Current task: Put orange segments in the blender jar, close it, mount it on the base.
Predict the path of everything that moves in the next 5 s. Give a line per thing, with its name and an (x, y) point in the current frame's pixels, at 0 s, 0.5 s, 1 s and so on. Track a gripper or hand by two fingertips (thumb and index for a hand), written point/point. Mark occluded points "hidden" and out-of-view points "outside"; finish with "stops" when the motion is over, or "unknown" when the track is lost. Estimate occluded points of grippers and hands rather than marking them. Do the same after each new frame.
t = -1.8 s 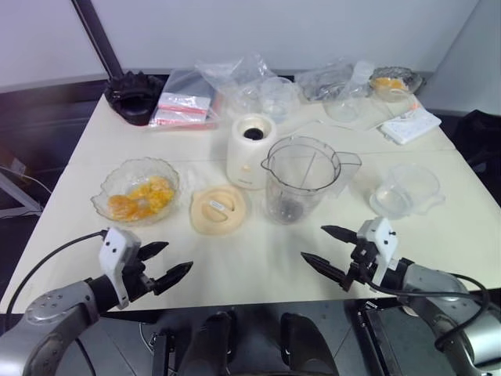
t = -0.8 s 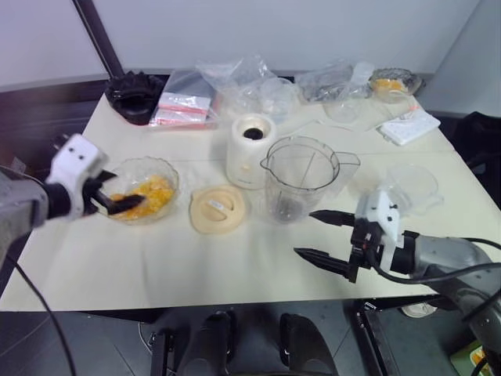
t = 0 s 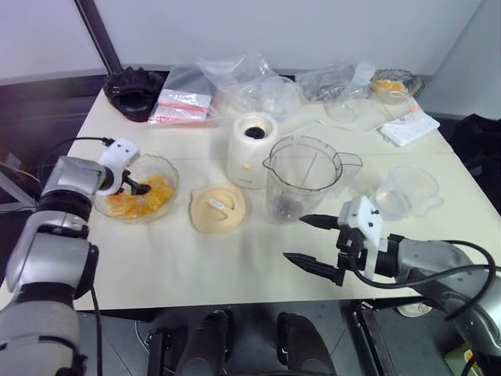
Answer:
orange segment: (141, 192) (142, 192) (130, 177) (132, 160) (202, 117) (283, 85) (288, 126) (292, 166) (294, 198) (290, 197) (289, 197)
left gripper: (135, 177)/(151, 188) (140, 185)/(149, 193) (132, 174)/(135, 178) (138, 156)/(141, 161) (209, 112)/(213, 117) (291, 81)/(297, 88) (290, 91)/(300, 106) (288, 100)/(302, 124) (274, 125)/(289, 154) (246, 164)/(260, 190) (245, 166)/(260, 193)
right gripper: (298, 219)/(283, 254) (299, 217)/(282, 251) (301, 220)/(282, 253) (314, 219)/(294, 249) (356, 200)/(330, 226) (387, 188)/(355, 211) (403, 199)/(367, 216) (419, 210)/(379, 220) (440, 216)/(399, 220) (450, 202)/(416, 204) (446, 194)/(417, 196)

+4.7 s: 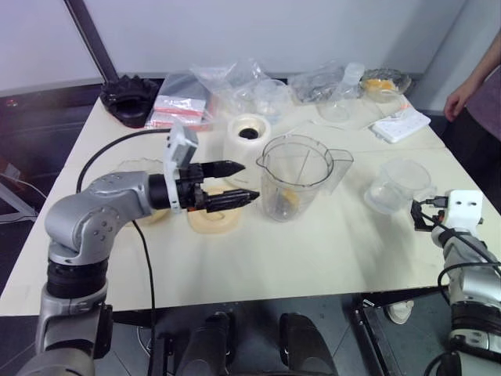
clear plastic measuring cup: (398, 186) (398, 186) (398, 186) (403, 183) (401, 151) (387, 104) (347, 89) (332, 102) (328, 112) (325, 116) (364, 86)
right gripper: (446, 197)/(413, 200) (446, 192)/(419, 193) (436, 191)/(419, 194) (432, 181)/(426, 183) (436, 146)/(429, 149) (429, 91)/(422, 94) (387, 60)/(380, 65) (364, 66)/(359, 73) (356, 71)/(350, 80) (353, 72)/(347, 81) (406, 61)/(399, 68)
human hand: (455, 116)/(450, 121) (452, 117)/(448, 123) (450, 117)/(445, 123) (452, 119)/(447, 124) (452, 111)/(445, 116) (456, 99)/(448, 104) (459, 96)/(451, 100) (465, 97)/(457, 102) (463, 101)/(455, 106) (461, 102)/(454, 107) (472, 103)/(465, 108)

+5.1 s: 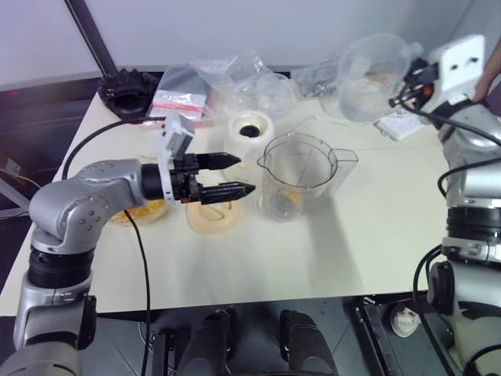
clear plastic measuring cup: (374, 78) (412, 137) (401, 172) (397, 181) (393, 182) (401, 185) (412, 188) stops
beige blender lid: (214, 211) (212, 211) (211, 211) (210, 212) (209, 212) (213, 211) (219, 209) (220, 208) (220, 210) (220, 196) (259, 152)
clear blender jar: (296, 177) (292, 177) (290, 177) (289, 177) (287, 177) (295, 177) (305, 178) (307, 178) stops
left gripper: (242, 160)/(256, 187) (245, 162)/(260, 189) (248, 166)/(262, 195) (248, 168)/(262, 197) (250, 170)/(264, 198) (233, 178)/(240, 203) (216, 188)/(214, 209) (222, 196)/(215, 214) (226, 201)/(222, 213) (228, 188)/(226, 197) (266, 140)/(264, 155)
right gripper: (420, 59)/(413, 64) (448, 134)/(441, 138) (433, 173)/(425, 177) (427, 188)/(415, 191) (438, 200)/(406, 200) (415, 207)/(383, 212) (385, 212)/(355, 225) (364, 209)/(334, 227) (354, 206)/(324, 226) (350, 206)/(321, 224) (353, 203)/(323, 219)
human hand: (474, 103)/(467, 108) (467, 120)/(458, 124) outside outside outside outside outside outside outside outside outside

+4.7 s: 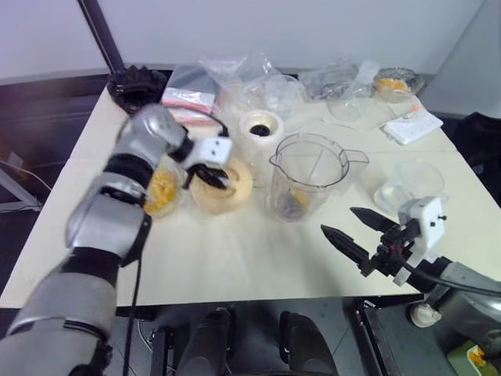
beige blender lid: (221, 186) (285, 129) (318, 132) (321, 160) (319, 166) (316, 167) (311, 168) (312, 166) (314, 163) (304, 164) (310, 164)
left gripper: (229, 177)/(226, 188) (292, 115)/(290, 133) (324, 119)/(322, 136) (327, 148)/(324, 163) (326, 154)/(323, 169) (323, 155)/(321, 169) (318, 157)/(315, 170) (319, 155)/(319, 167) (321, 153)/(322, 164) (360, 79)/(369, 100) (300, 44)/(313, 61)
right gripper: (349, 208)/(320, 225) (355, 200)/(325, 216) (363, 199)/(331, 214) (372, 201)/(336, 214) (373, 194)/(336, 205) (367, 183)/(338, 192) (359, 172)/(343, 178) (359, 174)/(344, 178) (361, 174)/(346, 177) (354, 166)/(340, 172) (356, 169)/(344, 176)

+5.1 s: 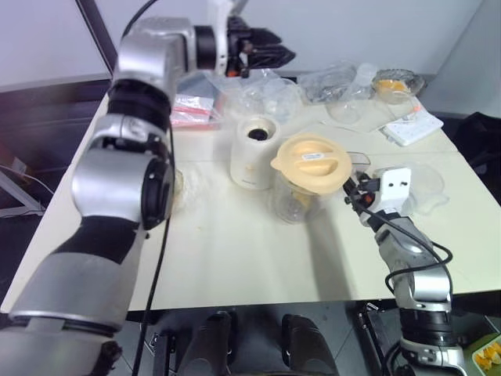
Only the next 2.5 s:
orange segment: (302, 197) (301, 186) (310, 104) (262, 99) (250, 105) (247, 114)
clear plastic measuring cup: (409, 191) (405, 184) (401, 181) hidden hidden (393, 180)
beige blender lid: (312, 164) (314, 143) (314, 28) (256, 18) (242, 27) (237, 46)
clear blender jar: (307, 181) (307, 166) (310, 79) (257, 75) (243, 83) (240, 96)
left gripper: (282, 40)/(296, 55) (222, 92)/(237, 105) (196, 140)/(213, 152) (166, 149)/(185, 159) (160, 145)/(180, 154) (168, 146)/(187, 155)
right gripper: (357, 171)/(345, 177) (357, 153)/(345, 159) (365, 47)/(354, 52) (307, 39)/(297, 44) (292, 48)/(282, 53) (285, 64)/(276, 69)

